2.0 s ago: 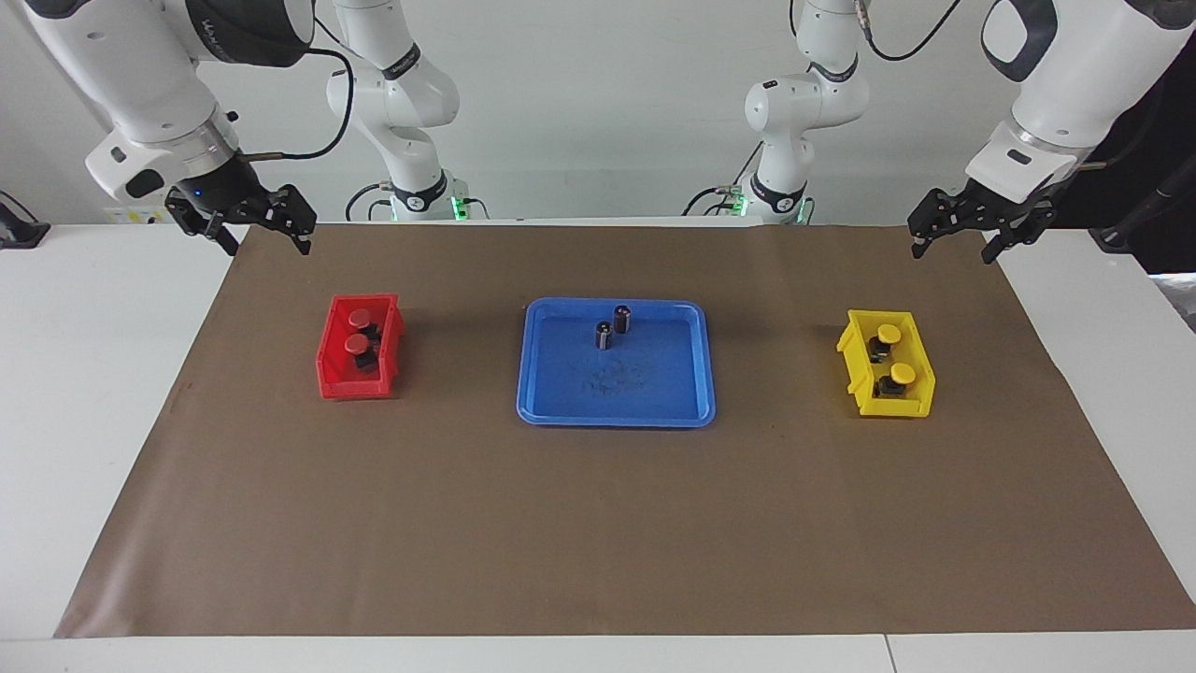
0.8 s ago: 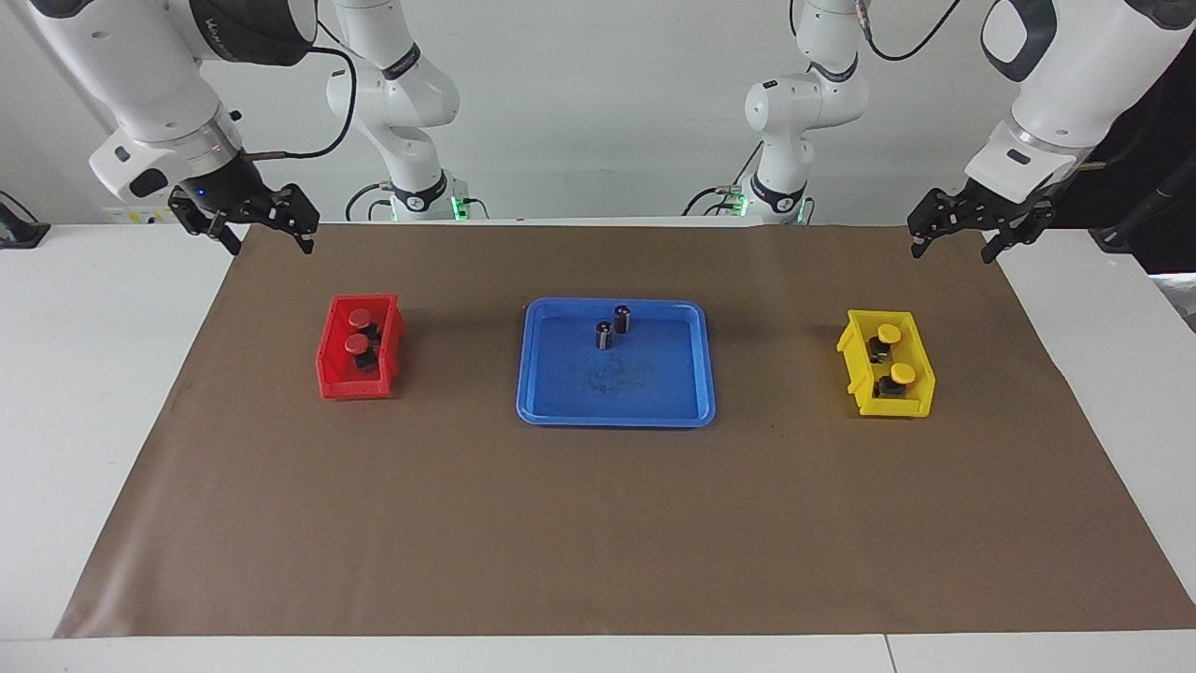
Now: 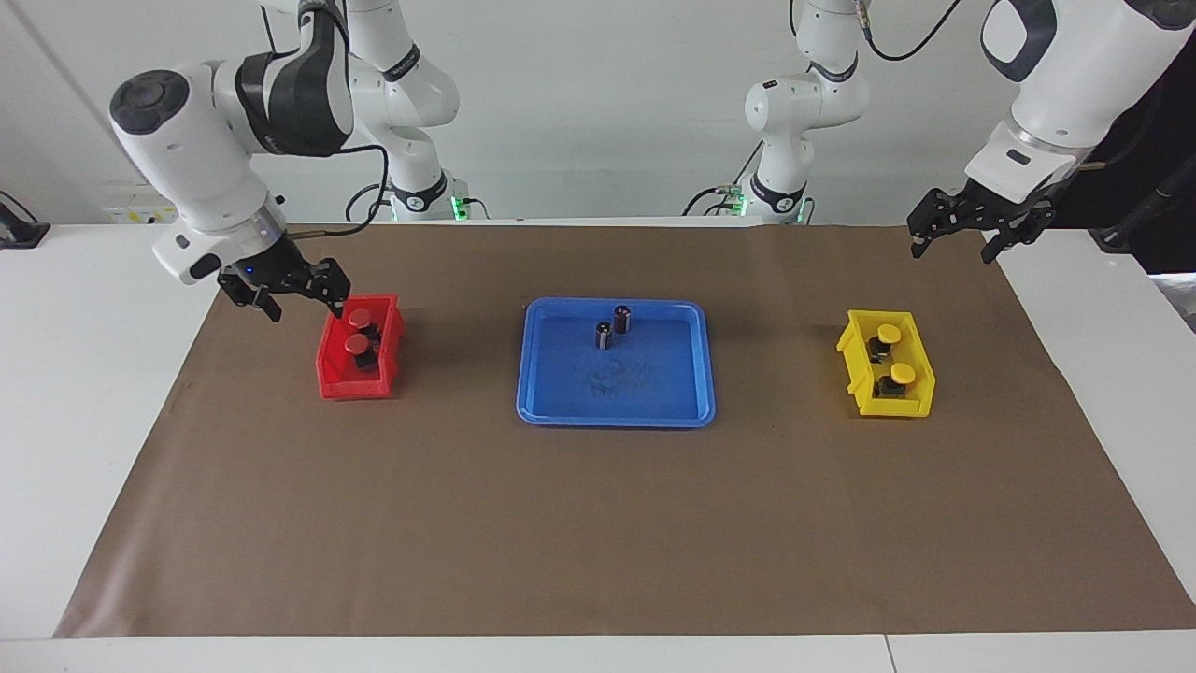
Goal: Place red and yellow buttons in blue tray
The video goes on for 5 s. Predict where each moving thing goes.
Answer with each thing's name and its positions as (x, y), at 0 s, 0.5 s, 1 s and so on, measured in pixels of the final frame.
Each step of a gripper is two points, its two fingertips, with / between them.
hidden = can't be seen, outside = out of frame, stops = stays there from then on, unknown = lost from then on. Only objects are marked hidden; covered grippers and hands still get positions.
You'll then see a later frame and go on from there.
red button: (361, 351) (361, 351) (361, 351) (361, 351) (361, 351) (361, 351) (353, 346) (394, 344) (547, 346) (597, 367) (595, 372)
robot's left gripper: (921, 253)/(987, 257) (921, 253)/(987, 257) (920, 253)/(986, 257) (920, 253)/(986, 257) (920, 253)/(986, 257) (915, 259)/(980, 264) (909, 287)/(970, 291) (891, 315)/(944, 318) (887, 331)/(929, 332) (879, 331)/(918, 331) (875, 335)/(912, 334)
robot's right gripper: (280, 317)/(338, 314) (317, 352)/(356, 349) (334, 355)/(368, 353) (338, 356)/(371, 353) (342, 353)/(374, 350) (348, 351)/(372, 348) (344, 346)/(368, 343) (367, 336)/(394, 333) (543, 342)/(568, 342) (585, 365)/(609, 365) (582, 371)/(605, 371)

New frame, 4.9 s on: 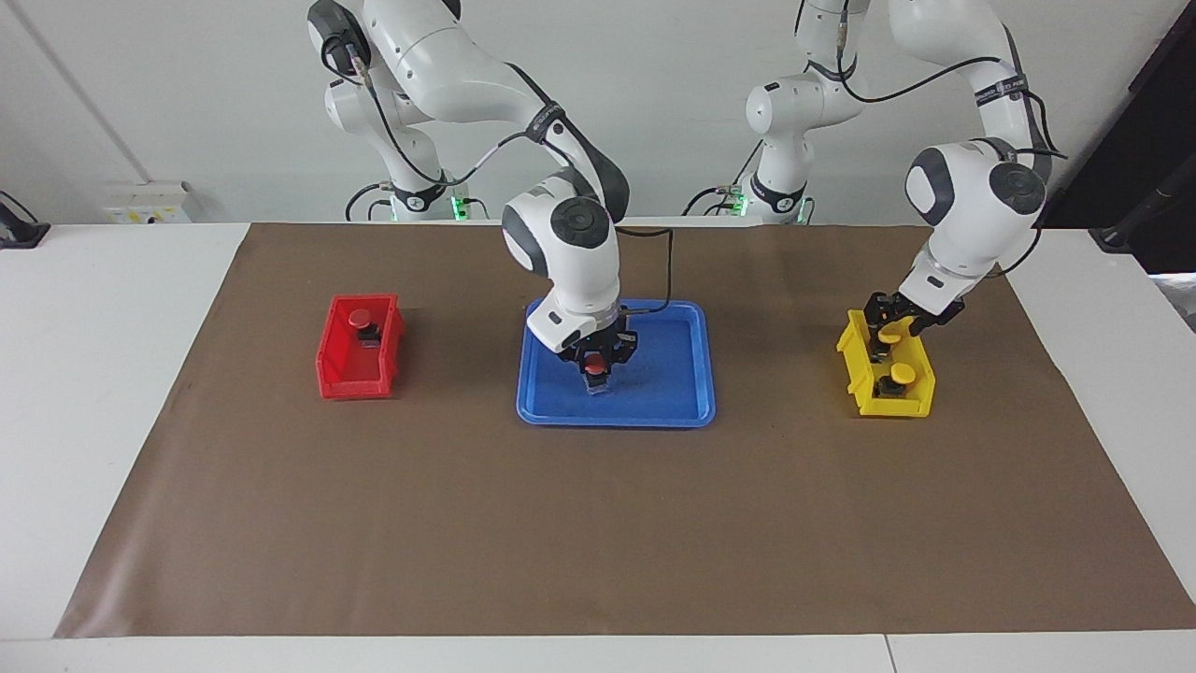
yellow button: (884, 342) (884, 342) (884, 342) (884, 342) (902, 303) (791, 286) (703, 320) (654, 337) (647, 360) (640, 367) (639, 371)
robot's left gripper: (875, 334)/(913, 334) (876, 336)/(912, 336) (876, 341)/(909, 340) (882, 342)/(903, 342) (903, 303)/(925, 302) (786, 284)/(809, 280) (694, 318)/(717, 315) (644, 337)/(666, 336) (638, 362)/(660, 360) (629, 366)/(650, 364) (628, 371)/(649, 369)
robot's right gripper: (583, 370)/(606, 371) (580, 373)/(604, 374) (564, 375)/(606, 376) (429, 350)/(477, 352) (346, 335)/(391, 335) (317, 331)/(355, 328) (333, 324)/(368, 322) (338, 326)/(371, 324) (350, 326)/(382, 322) (346, 324)/(373, 320) (345, 324)/(367, 320)

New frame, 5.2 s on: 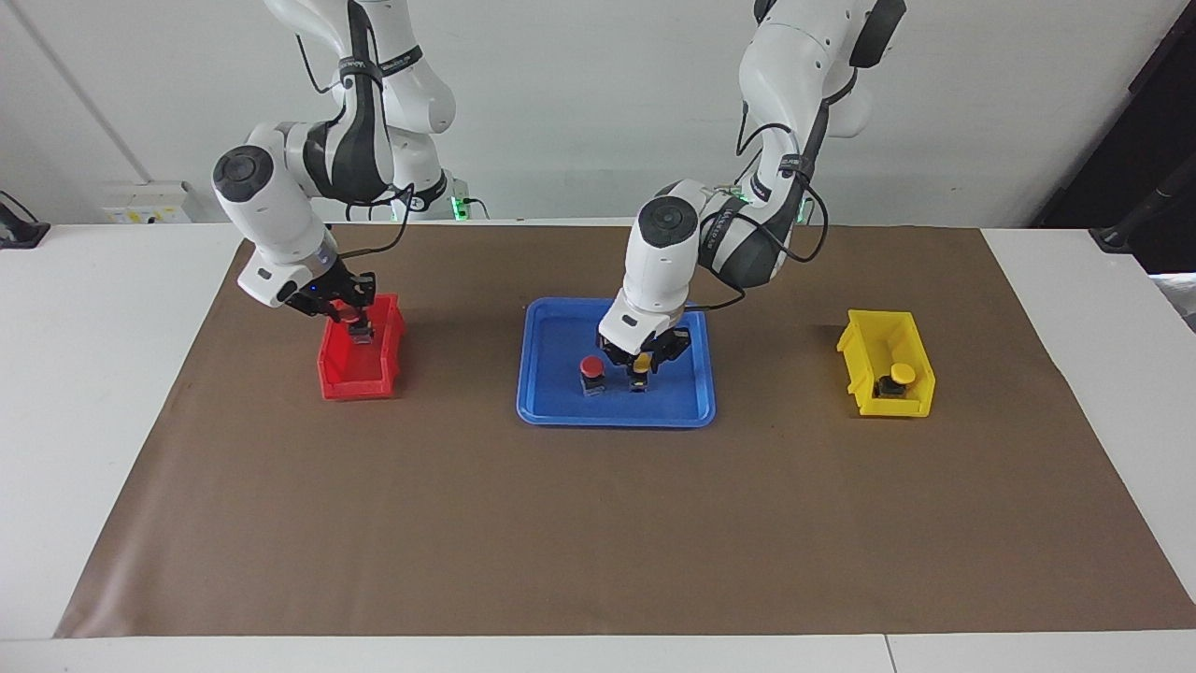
red button: (355, 322) (394, 315) (478, 338) (529, 354) (544, 366) (550, 370) stops
yellow button: (895, 380) (895, 380) (895, 380) (895, 380) (895, 380) (895, 380) (895, 380) (895, 380) (895, 380) (896, 374) (898, 349)
robot's left gripper: (630, 373)/(651, 371) (627, 374)/(656, 371) (641, 366)/(676, 362) (749, 342)/(806, 336) (871, 365)/(927, 359) (915, 379)/(965, 370) (903, 375)/(940, 369) (891, 373)/(925, 368) (887, 382)/(920, 378) (890, 382)/(913, 379) (892, 355)/(915, 352)
robot's right gripper: (338, 319)/(361, 315) (380, 307)/(406, 305) (472, 331)/(497, 330) (520, 348)/(544, 348) (526, 362)/(549, 363) (539, 361)/(561, 362) (536, 366)/(562, 367) (517, 363)/(563, 365) (389, 316)/(452, 325) (270, 274)/(337, 281) (186, 234)/(253, 240)

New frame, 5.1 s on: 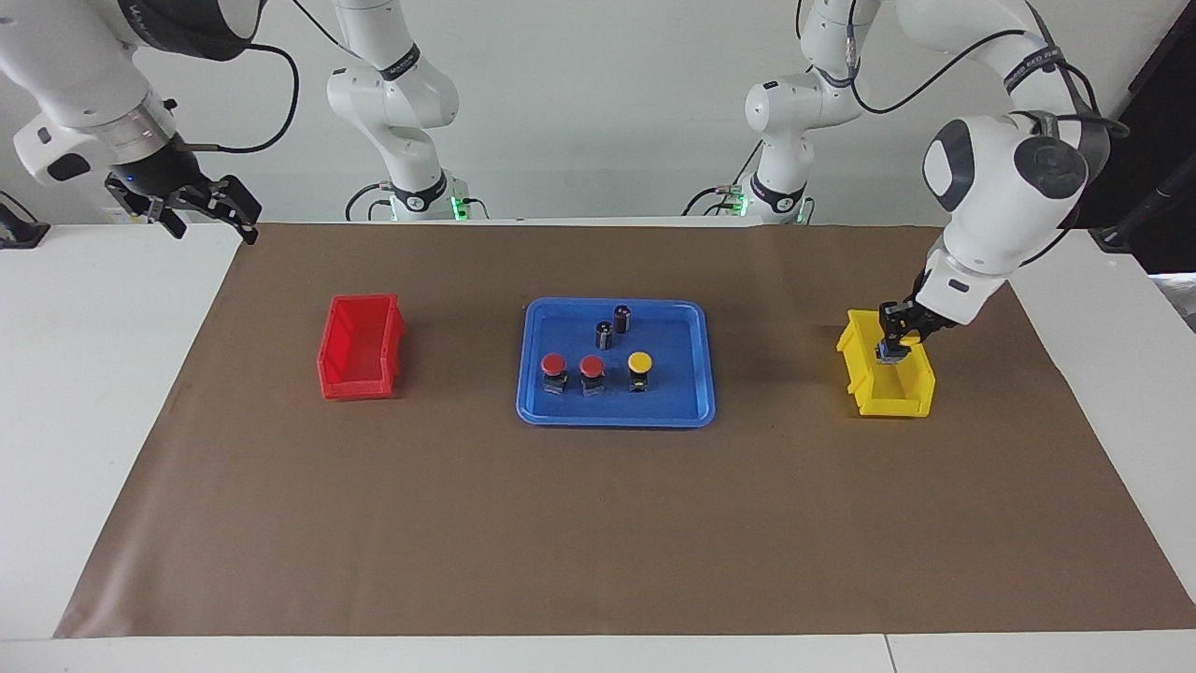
yellow button: (899, 344) (823, 341) (731, 356) (695, 366) (689, 365) (671, 370) stops
robot's left gripper: (893, 344)/(918, 341) (791, 330)/(814, 323) (720, 357)/(743, 353) (685, 367)/(708, 364) (680, 364)/(702, 362) (659, 370)/(681, 368) (661, 371)/(682, 369) (662, 371)/(684, 369) (657, 371)/(697, 366) (690, 342)/(736, 334) (819, 289)/(879, 285)
robot's right gripper: (182, 232)/(249, 238) (192, 236)/(258, 240) (200, 237)/(267, 241) stops

